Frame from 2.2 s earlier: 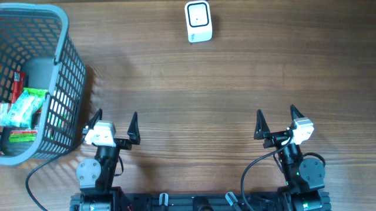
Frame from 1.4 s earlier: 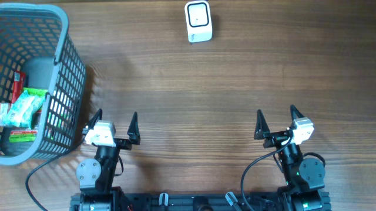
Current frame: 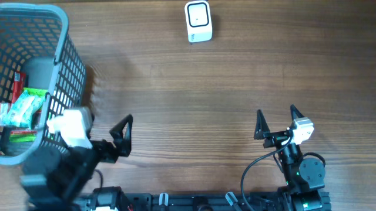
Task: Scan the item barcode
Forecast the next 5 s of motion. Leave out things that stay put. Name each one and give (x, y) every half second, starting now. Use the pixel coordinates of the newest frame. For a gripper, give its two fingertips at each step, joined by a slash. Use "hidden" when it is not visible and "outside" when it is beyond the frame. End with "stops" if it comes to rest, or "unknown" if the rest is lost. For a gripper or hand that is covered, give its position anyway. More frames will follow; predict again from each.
small red pack: (3, 114) hidden (3, 114) (3, 114) (3, 114) (3, 114) hidden hidden hidden hidden (12, 118)
left gripper: (89, 109)/(130, 115) (97, 30)/(113, 40) outside (4, 56)/(21, 76) (8, 60)/(26, 80) (28, 76)/(43, 93) (36, 84)/(45, 93) (41, 91)/(46, 100) (45, 100)/(47, 114) (41, 79)/(45, 100) (9, 53)/(18, 79)

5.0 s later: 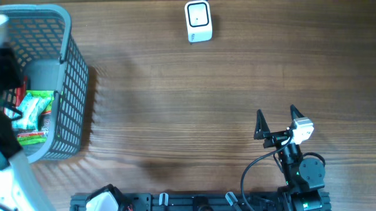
green and white noodle cup: hidden (140, 69) (179, 70) (219, 93) (221, 98) (223, 103) stops
left gripper: (9, 53)/(18, 79) (135, 56)/(146, 79) (174, 59)/(183, 76) (211, 84)/(227, 99) (215, 71)/(231, 86) (179, 51)/(194, 68) (62, 21)/(74, 46) outside outside outside (5, 54)/(26, 62)

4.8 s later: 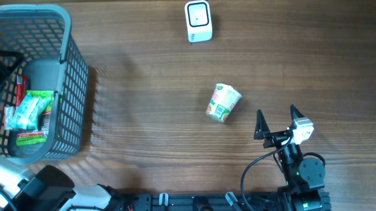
left gripper: (1, 52)/(22, 57) (11, 57)/(32, 69) (23, 67)/(43, 81) (37, 78)/(51, 93) (47, 83)/(53, 95) (47, 87)/(52, 100) (45, 86)/(51, 102) (43, 89)/(50, 107) (45, 101)/(48, 116) (46, 99)/(48, 113) (48, 90)/(50, 103)

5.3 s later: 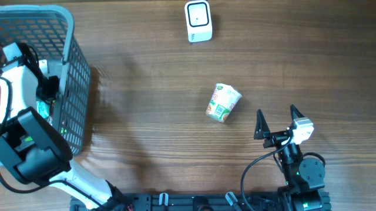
green snack bag: (36, 116) (36, 115) (36, 115) (36, 114) (35, 91) (62, 45) (143, 62) (187, 111) (178, 121) stops
teal packet: (38, 108) (38, 106) (37, 107) (38, 108) (29, 87) (11, 57) (125, 18) (176, 91) (168, 88) stops
red stick sachet: hidden hidden hidden hidden hidden (19, 94) hidden (31, 97) stops
left gripper: (49, 85)/(52, 97) (49, 85)/(52, 97) (49, 87)/(51, 99) (48, 93)/(50, 102) (35, 78)/(38, 82) (46, 34)/(49, 38) (132, 40)/(136, 43) (181, 92)/(187, 94) (179, 68)/(199, 69) (97, 77)/(111, 83) (33, 89)/(41, 98)

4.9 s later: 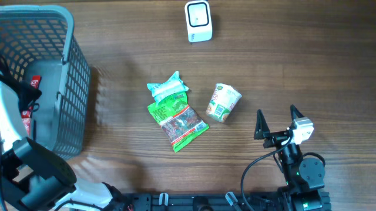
small red pack: (23, 130) hidden (40, 122) (40, 122) hidden hidden (137, 92) (138, 110) stops
red stick sachet: (31, 97) (31, 97) (32, 92) (32, 90) (32, 90) (32, 90) (32, 90) (32, 90) (32, 90) (31, 90) (40, 84)
left gripper: (32, 85)/(41, 94) (37, 104)/(43, 114) (42, 110)/(48, 120) (40, 114)/(48, 119) (30, 92)/(38, 100) (70, 70)/(74, 85) (114, 61)/(121, 80) (50, 27)/(65, 53) (33, 59)/(45, 72) (28, 79)/(39, 81) (27, 65)/(38, 74)

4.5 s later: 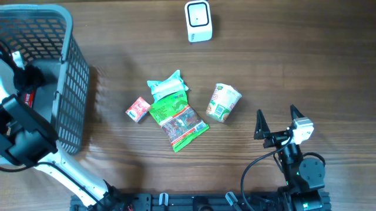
red stick sachet: (31, 90) (40, 84) (49, 79) (50, 79) (50, 79) (49, 79) (60, 76) (93, 68) hidden hidden (151, 97)
left gripper: (28, 79)/(39, 81) (27, 65)/(38, 74) (26, 51)/(37, 66) (19, 30)/(42, 49) (36, 61)/(49, 68) (43, 84)/(52, 80) (60, 81)/(65, 80) (97, 76)/(102, 77) (133, 79)/(143, 84) (142, 51)/(151, 69) (135, 26)/(145, 54)

